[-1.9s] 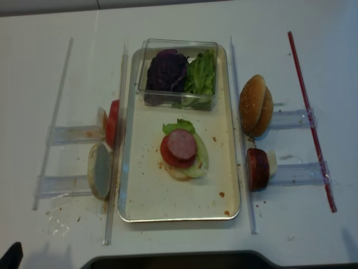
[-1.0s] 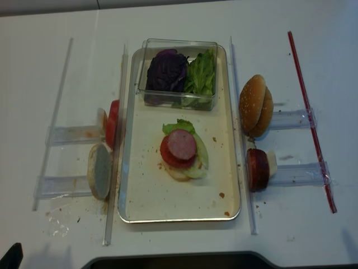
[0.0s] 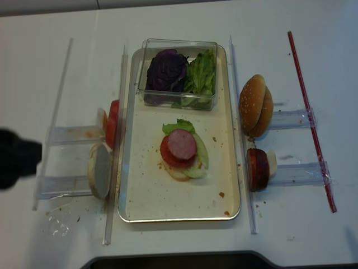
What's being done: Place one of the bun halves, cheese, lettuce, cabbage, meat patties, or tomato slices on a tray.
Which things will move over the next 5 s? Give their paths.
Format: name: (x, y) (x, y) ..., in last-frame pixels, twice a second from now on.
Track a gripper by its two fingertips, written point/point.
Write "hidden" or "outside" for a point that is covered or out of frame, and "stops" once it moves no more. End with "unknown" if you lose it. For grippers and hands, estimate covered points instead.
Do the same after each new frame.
purple cabbage leaf: (167, 73) (167, 73) (167, 73) (167, 73) (167, 73) (167, 73) (166, 72) (166, 70) (166, 65) (168, 59) (171, 58)
black robot gripper: (14, 171)/(38, 167) (53, 124)/(78, 124) (92, 77)/(117, 80) (126, 42)/(151, 47) (138, 53)/(162, 58) (150, 65)/(174, 68) (159, 70)/(175, 72) (165, 68)/(171, 70) (166, 63)/(171, 64) (168, 57)/(173, 57) (171, 57)/(176, 58)

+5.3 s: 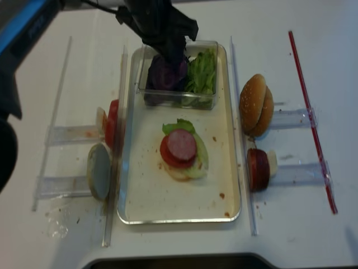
purple cabbage leaf: (173, 57) (175, 107) (176, 132) (176, 139) (177, 146) (179, 146) (181, 145) stops
black robot gripper: (173, 58)/(178, 58) (175, 106)/(180, 106) (175, 129)/(181, 130) (176, 135)/(182, 136) (178, 142)/(184, 143) (171, 139)/(188, 144) (162, 133)/(192, 145) (162, 127)/(193, 138) (150, 117)/(183, 126) (100, 93)/(134, 98) (56, 76)/(92, 77)

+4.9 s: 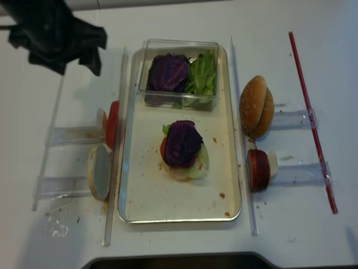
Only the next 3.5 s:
black robot gripper: (62, 75)/(98, 76) (37, 83)/(74, 84) (6, 133)/(42, 130) (0, 207)/(26, 203) (0, 197)/(17, 194) (0, 214)/(21, 212) (0, 231)/(25, 229) (0, 248)/(29, 246)

